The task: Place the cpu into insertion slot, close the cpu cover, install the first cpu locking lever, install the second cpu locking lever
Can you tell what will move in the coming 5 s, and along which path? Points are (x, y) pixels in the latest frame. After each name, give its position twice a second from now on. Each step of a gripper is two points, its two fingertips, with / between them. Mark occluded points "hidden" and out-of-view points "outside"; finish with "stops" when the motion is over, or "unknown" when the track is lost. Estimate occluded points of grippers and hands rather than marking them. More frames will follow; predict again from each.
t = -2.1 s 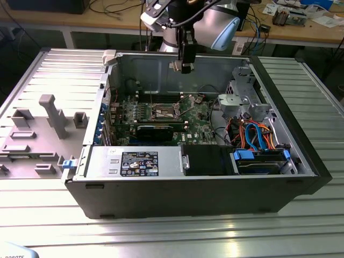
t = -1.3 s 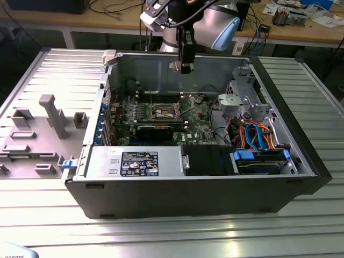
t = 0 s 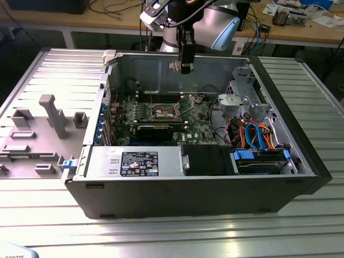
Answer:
silver CPU chip: (184, 66) (184, 66) (184, 66) (184, 67) (184, 67) (184, 67) (183, 69) (182, 72) stops
gripper: (185, 73)/(183, 63) (185, 73)/(183, 63) (185, 73)/(183, 63) (184, 73)/(183, 63) (184, 73)/(183, 63) (184, 73)/(184, 63) (184, 74)/(184, 64) (182, 78)/(182, 68) stops

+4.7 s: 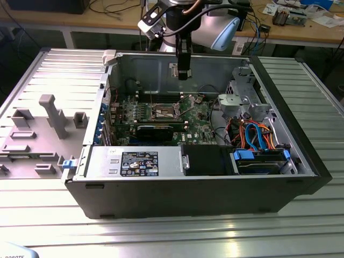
silver CPU chip: (182, 73) (182, 74) (182, 75) (182, 76) (182, 76) (181, 77) stops

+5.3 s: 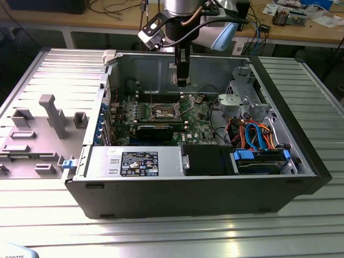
silver CPU chip: (181, 80) (181, 80) (181, 81) (180, 83) (179, 85) (178, 87) (178, 87) (177, 88) (176, 89) (176, 89) (173, 90)
gripper: (181, 86)/(181, 75) (181, 86)/(181, 76) (181, 86)/(181, 76) (181, 89)/(180, 79) (179, 93)/(178, 82) (179, 93)/(178, 82) (179, 93)/(178, 83) (178, 95)/(176, 85) stops

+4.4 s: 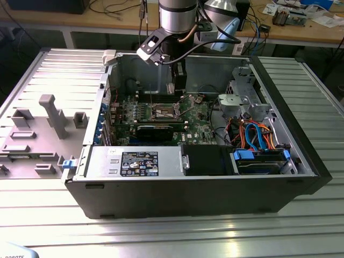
silver CPU chip: (176, 89) (174, 90) (171, 90) (169, 94) (168, 97) (167, 99) (167, 101) (167, 102) stops
gripper: (178, 95)/(176, 85) (178, 95)/(176, 85) (173, 97)/(171, 87) (171, 100)/(170, 90) (169, 104)/(168, 93) (169, 106)/(167, 96) (168, 108)/(167, 98) (168, 109)/(167, 98) stops

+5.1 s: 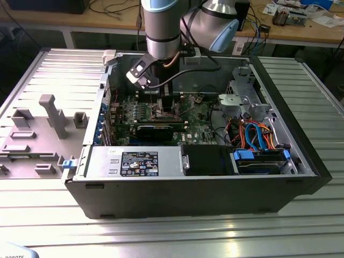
gripper: (167, 111)/(166, 100) (166, 112)/(166, 102) (165, 114)/(165, 104) (165, 116)/(165, 105) stops

